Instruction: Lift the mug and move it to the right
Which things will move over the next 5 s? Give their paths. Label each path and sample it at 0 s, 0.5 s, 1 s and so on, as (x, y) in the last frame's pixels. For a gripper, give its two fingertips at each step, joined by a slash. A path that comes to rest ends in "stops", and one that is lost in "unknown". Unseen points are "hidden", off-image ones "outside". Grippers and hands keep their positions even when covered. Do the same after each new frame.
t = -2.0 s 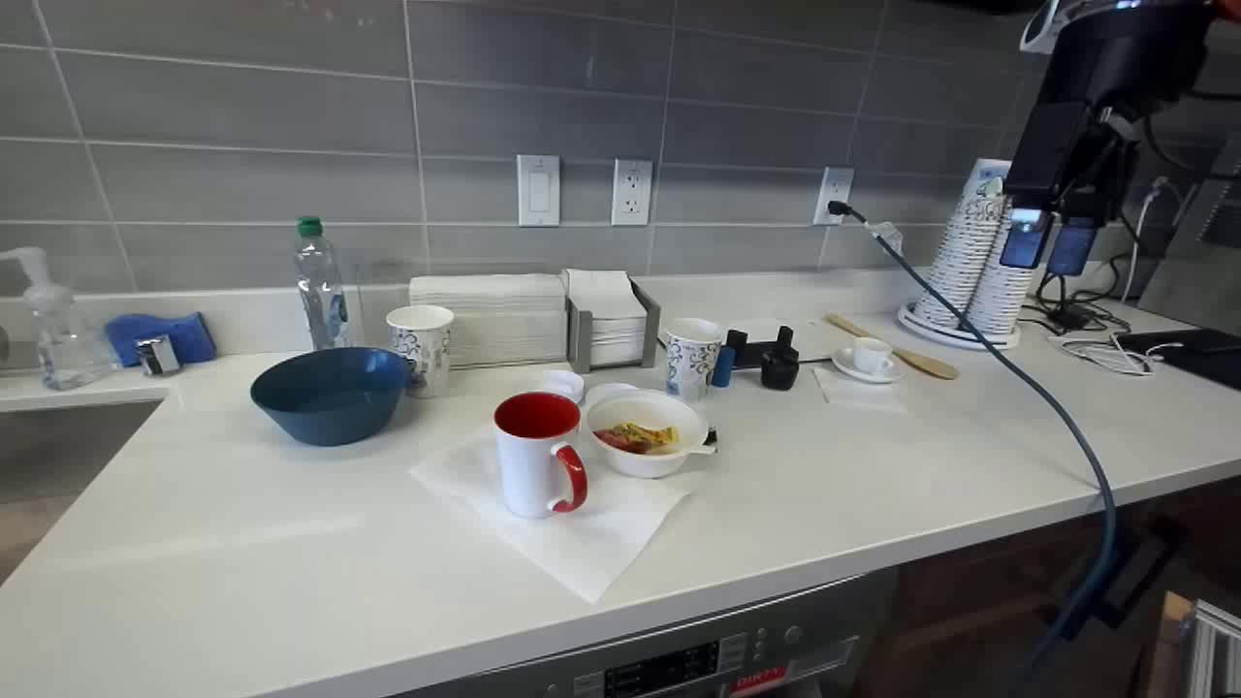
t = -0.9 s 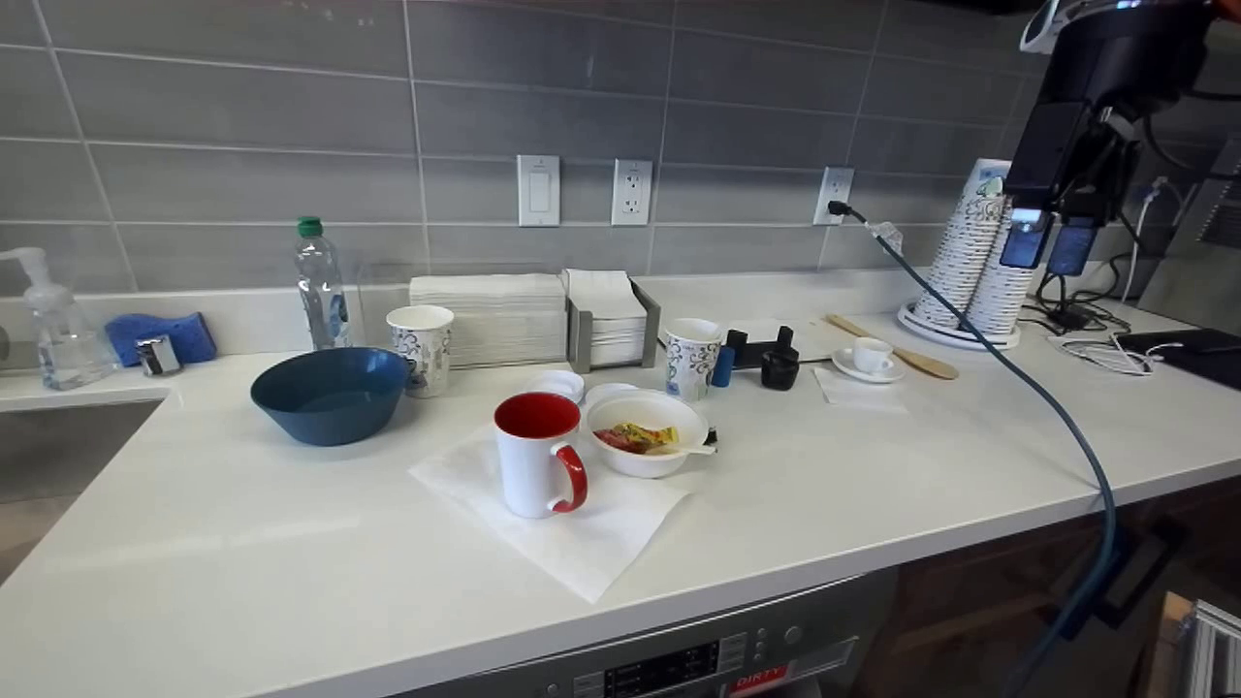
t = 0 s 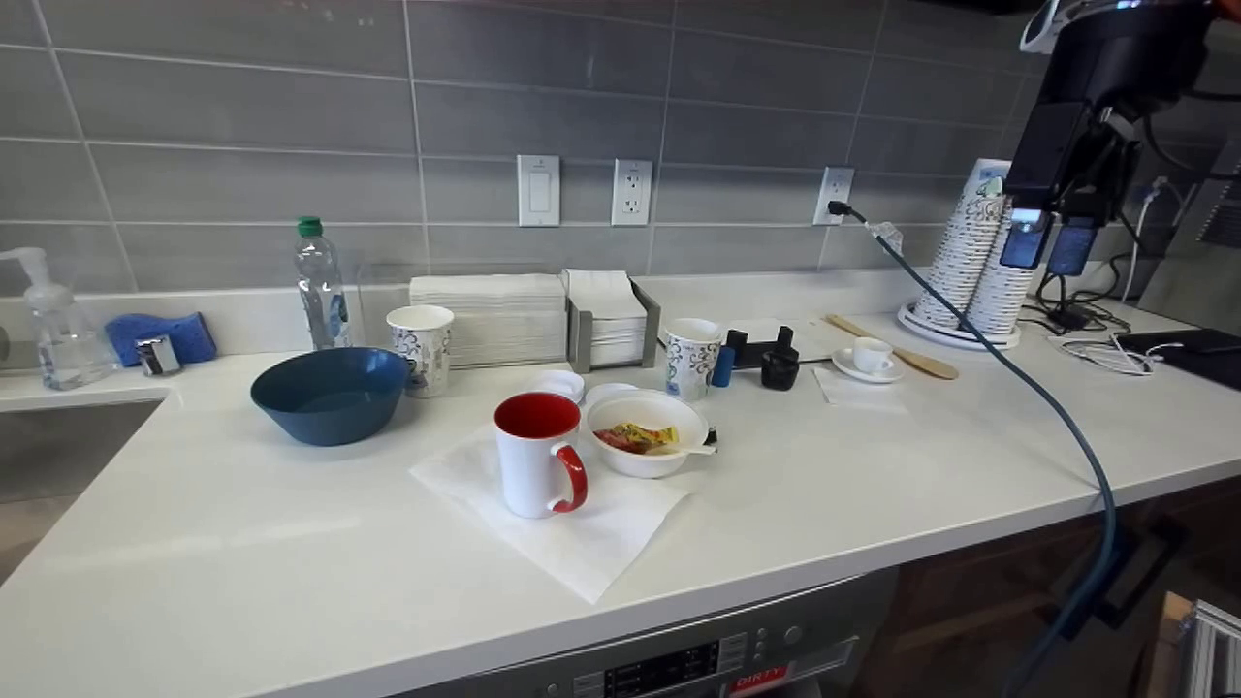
gripper: (1062, 273)/(1019, 268) (1052, 278)/(1009, 272) (974, 310)/(924, 306) (885, 352)/(823, 353) (833, 363)/(766, 361) (828, 364)/(761, 362) (717, 398)/(664, 403) (633, 428)/(597, 437) (667, 478)/(648, 492) (660, 477)/(642, 493) (631, 462)/(619, 480)

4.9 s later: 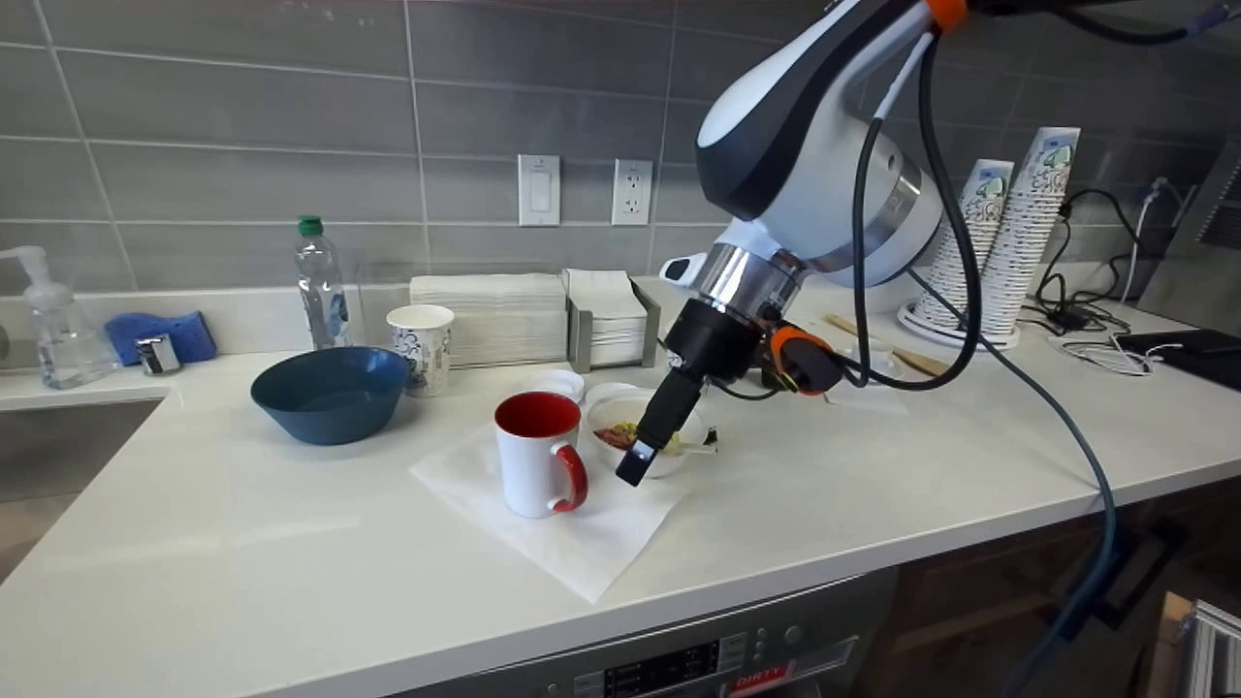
white mug with red handle: (539, 456) (539, 456) (538, 456) (536, 457) (535, 456) (534, 454) (533, 452) (532, 412) (535, 392) (592, 357) (675, 322)
gripper: (642, 465)/(629, 484) (608, 464)/(601, 485) (592, 482)/(593, 508) (564, 485)/(566, 510) (555, 499)/(556, 511) (554, 502)/(554, 505) (552, 499)/(553, 503) (546, 454)/(546, 457) (544, 432)/(544, 435) (591, 389)/(590, 391) (673, 346)/(672, 347)

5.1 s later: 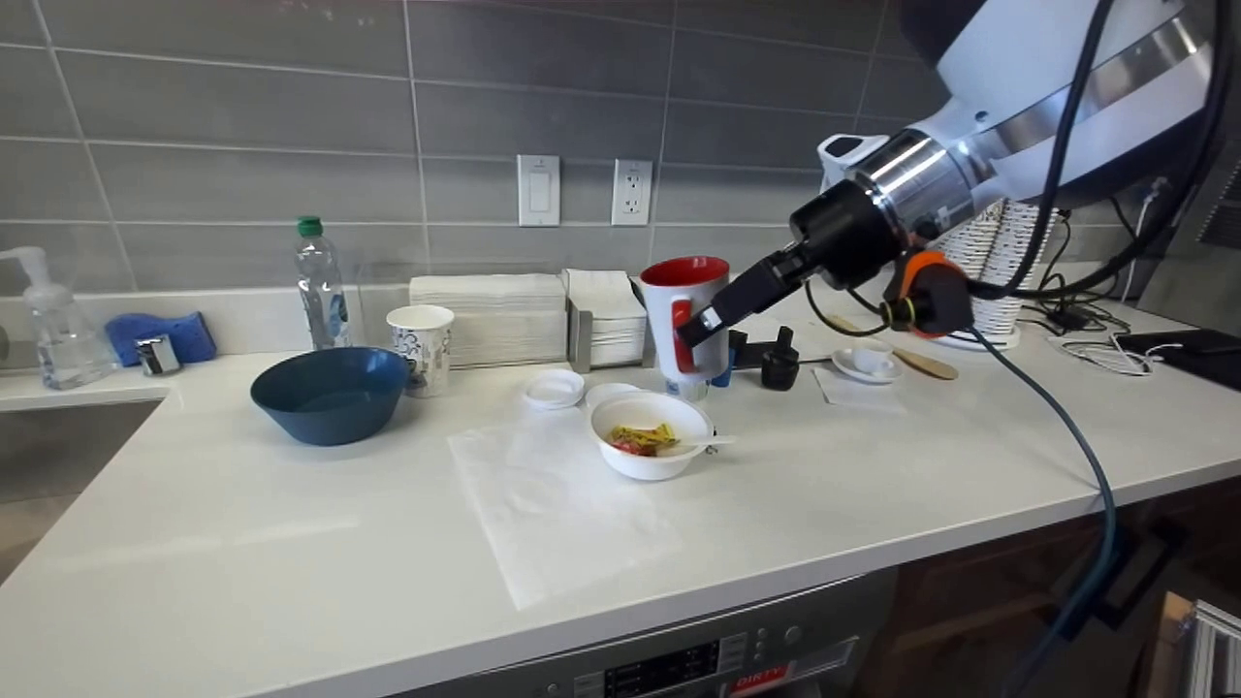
white mug with red handle: (686, 318) (762, 283) (816, 275) (828, 298) (841, 321) (860, 334) (876, 337) (869, 348) (858, 360) stops
gripper: (685, 342)/(684, 343) (751, 296)/(748, 295) (801, 286)/(798, 284) (827, 314)/(825, 313) (833, 341)/(831, 340) (839, 346)/(837, 346) (864, 346)/(862, 345) (853, 357)/(851, 356) (840, 373)/(838, 372) (835, 368)/(828, 365) (846, 367)/(830, 361)

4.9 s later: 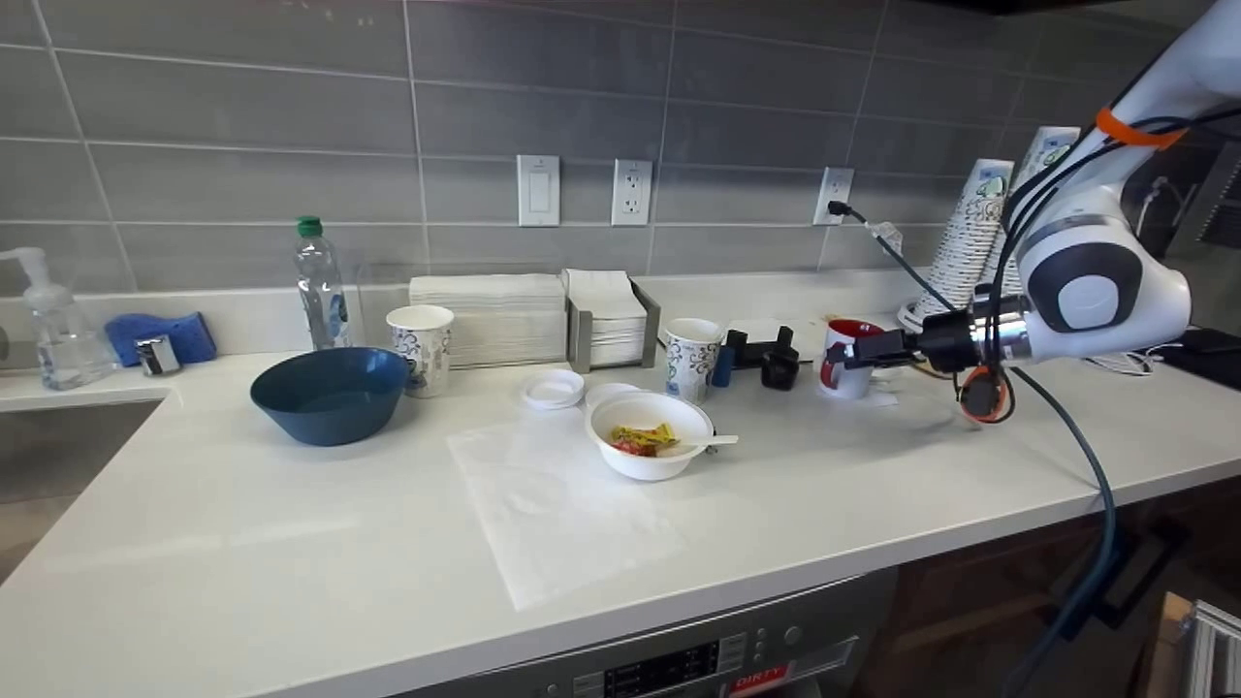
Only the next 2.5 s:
gripper: (844, 367)/(829, 361) (857, 365)/(833, 357) (875, 365)/(846, 357) (905, 368)/(870, 366) (901, 376)/(854, 380) (903, 392)/(854, 399)

